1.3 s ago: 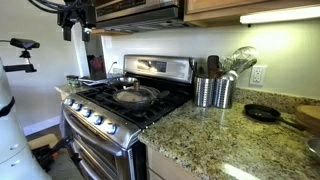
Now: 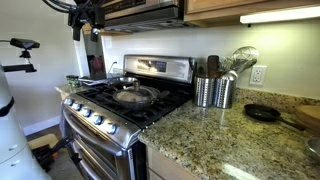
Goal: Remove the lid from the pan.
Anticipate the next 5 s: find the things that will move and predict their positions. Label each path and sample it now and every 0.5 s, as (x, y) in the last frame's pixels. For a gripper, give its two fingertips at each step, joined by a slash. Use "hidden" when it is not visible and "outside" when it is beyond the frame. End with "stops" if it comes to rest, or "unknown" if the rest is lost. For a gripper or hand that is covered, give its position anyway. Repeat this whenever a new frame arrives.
gripper: (95, 42)/(79, 41) (124, 44)/(109, 44) (132, 54)/(118, 54) (130, 61)/(117, 61) (134, 65)/(120, 65) (139, 73)/(126, 74) (142, 80)/(129, 79) (143, 84)/(130, 83) (144, 84)/(132, 84) (145, 85)/(132, 85) (143, 86)/(134, 86)

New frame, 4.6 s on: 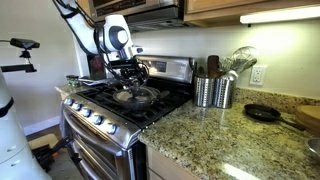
steel pan lid with brown knob: (136, 94) (136, 94) (136, 93) (138, 89) (151, 82) (170, 85) (185, 96) (200, 107) (207, 116) (202, 123) (202, 129)
gripper: (145, 85)/(132, 85) (143, 85)/(135, 86) (141, 86)/(135, 86) (142, 81)/(136, 81) (154, 72)/(148, 73) (175, 74)/(168, 74) (195, 84)/(188, 84) (212, 94)/(204, 92) (211, 106)/(204, 104) (205, 113)/(200, 111) (206, 120)/(200, 116)

